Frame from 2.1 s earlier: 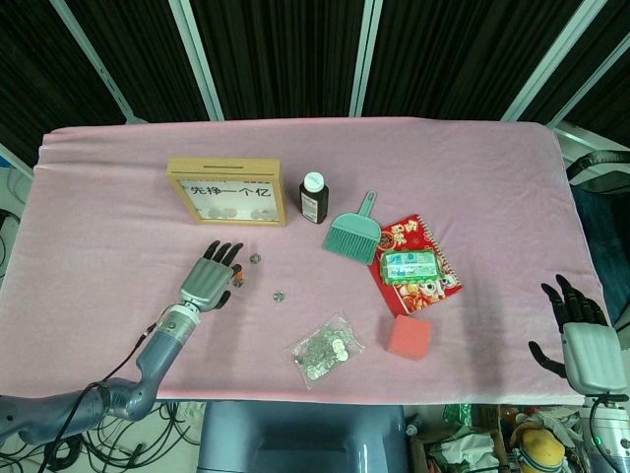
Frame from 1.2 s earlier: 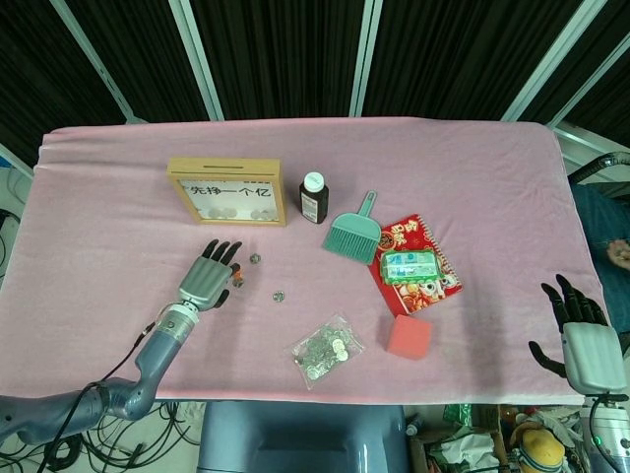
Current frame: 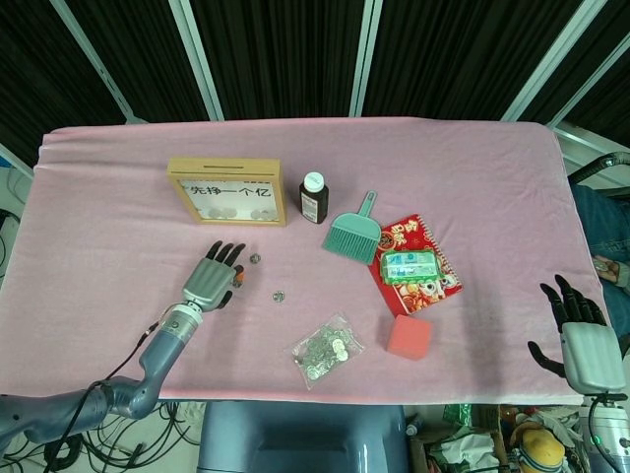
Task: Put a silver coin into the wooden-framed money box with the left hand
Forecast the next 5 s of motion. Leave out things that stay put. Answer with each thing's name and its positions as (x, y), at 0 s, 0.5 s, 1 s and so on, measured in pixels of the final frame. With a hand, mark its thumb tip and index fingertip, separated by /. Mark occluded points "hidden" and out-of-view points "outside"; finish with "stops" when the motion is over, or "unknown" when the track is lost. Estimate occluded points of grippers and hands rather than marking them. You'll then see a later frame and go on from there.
left robot hand: (230, 292)/(240, 281) (232, 290)/(240, 281) (234, 289)/(241, 282) (234, 288)/(241, 281) (234, 287)/(241, 280) (233, 285)/(240, 276) (236, 283)/(243, 272) (241, 280)/(248, 270) stops

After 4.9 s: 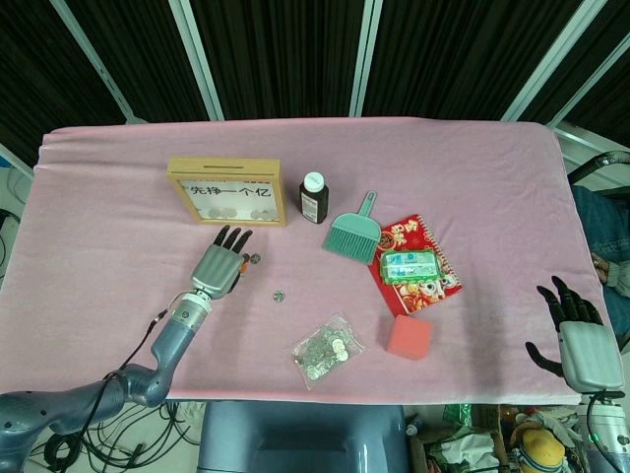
silver coin: (240, 275) (240, 275) (240, 275) (238, 269) (225, 244) (204, 188) (206, 157) (221, 159) (223, 164) (222, 167) hidden
left robot hand: (239, 276)/(243, 270) (238, 277)/(243, 271) (237, 277)/(242, 270) (235, 271)/(240, 265) (222, 245)/(226, 239) (200, 191)/(204, 183) (202, 161)/(207, 152) (217, 162)/(222, 152) (220, 166)/(225, 157) stops

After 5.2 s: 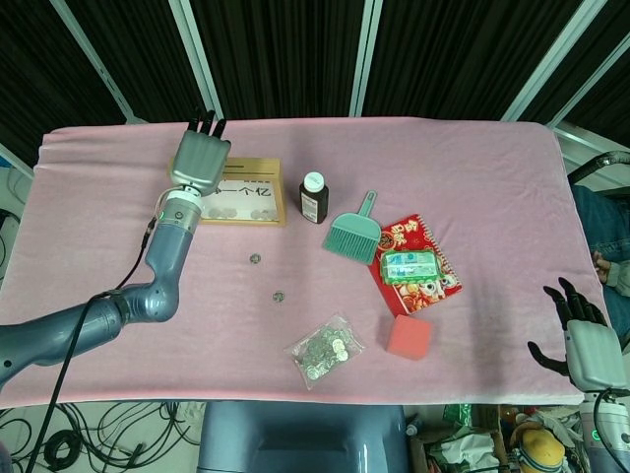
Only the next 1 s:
left robot hand: (219, 170)/(224, 162) (217, 178)/(234, 132) (208, 170)/(222, 127)

